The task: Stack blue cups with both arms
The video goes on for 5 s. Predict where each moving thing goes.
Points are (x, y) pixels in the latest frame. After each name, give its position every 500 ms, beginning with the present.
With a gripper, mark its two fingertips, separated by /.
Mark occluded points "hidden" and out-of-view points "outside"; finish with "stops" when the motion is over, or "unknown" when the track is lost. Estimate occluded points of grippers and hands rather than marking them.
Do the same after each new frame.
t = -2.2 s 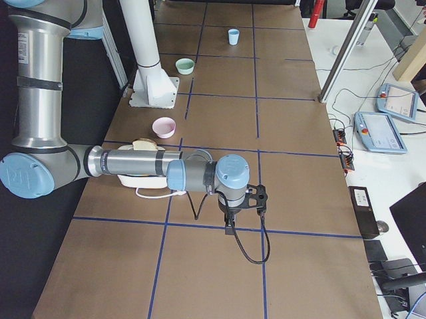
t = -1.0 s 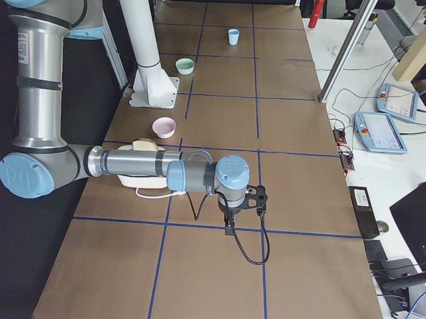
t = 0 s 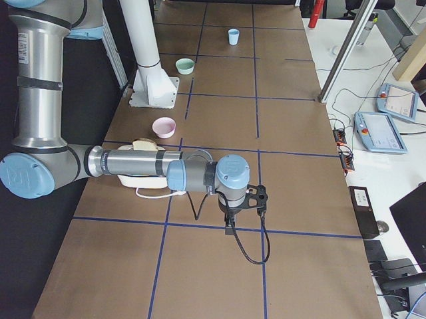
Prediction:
light blue cup: (234, 37) (234, 37) (234, 37) (234, 37) (233, 37) (232, 37) (233, 37) (236, 37) (234, 54) (232, 75) (230, 89)
robot's left gripper: outside (238, 3)/(237, 8) (235, 19)/(235, 24) (232, 28)/(233, 33) (229, 31)/(230, 36) (228, 34)/(229, 38) (229, 36)/(229, 36) (233, 35)/(233, 35) (226, 59)/(227, 59) (226, 81)/(226, 82) (226, 88)/(226, 88)

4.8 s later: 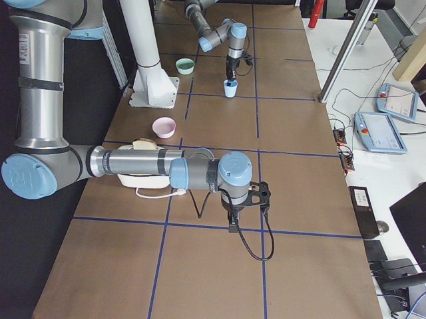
light blue cup: hidden hidden hidden hidden hidden (224, 179) (224, 179) (225, 176) (228, 167) (235, 145) (240, 113)
robot's left gripper: (226, 87)/(226, 87) (226, 88)/(226, 89) (225, 77)/(228, 84) (226, 57)/(230, 63) (225, 37)/(227, 43) (225, 30)/(226, 36) (225, 29)/(226, 36) (225, 29)/(226, 36) (224, 29)/(226, 36) (226, 24)/(226, 31) (234, 14)/(233, 22)
robot's right gripper: (233, 202)/(233, 227) (233, 202)/(233, 227) (236, 199)/(236, 223) (237, 189)/(238, 213) (238, 169)/(236, 190) (231, 167)/(229, 186) (225, 176)/(222, 194) (223, 179)/(221, 193) (224, 182)/(224, 182) (234, 152)/(234, 153) (240, 111)/(240, 112)

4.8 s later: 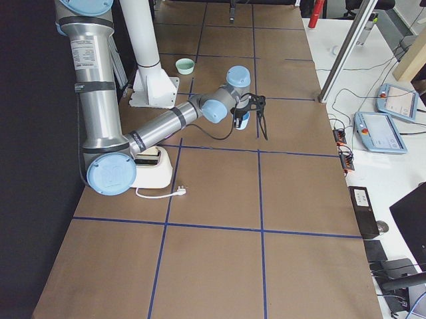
light blue cup: (242, 120) (236, 101) (230, 83) (228, 74) (230, 74) (232, 75) (231, 83) (230, 88) stops
robot's left gripper: (230, 18)/(230, 25) (241, 7)/(239, 15) (247, 1)/(244, 8) outside/(246, 4) outside/(246, 3) outside/(245, 3) outside/(245, 3) outside/(245, 3) outside/(244, 2) outside/(242, 1) outside
robot's right gripper: (239, 125)/(239, 126) (237, 90)/(237, 90) (227, 79)/(227, 80) (227, 77)/(227, 77) (230, 77)/(229, 77) (230, 78)/(230, 79) (231, 74)/(229, 82) (233, 73)/(231, 85) (239, 88)/(240, 101) (246, 118)/(249, 133) (250, 155)/(255, 174)

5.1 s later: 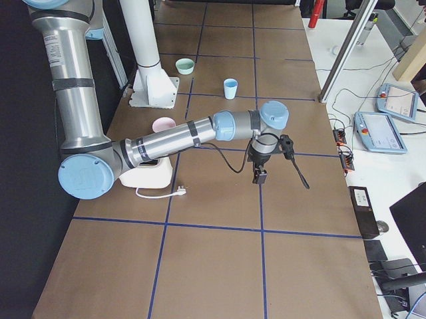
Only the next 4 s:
robot's right gripper: (250, 163)/(255, 183) (248, 197)/(251, 221) (236, 216)/(238, 241) stops

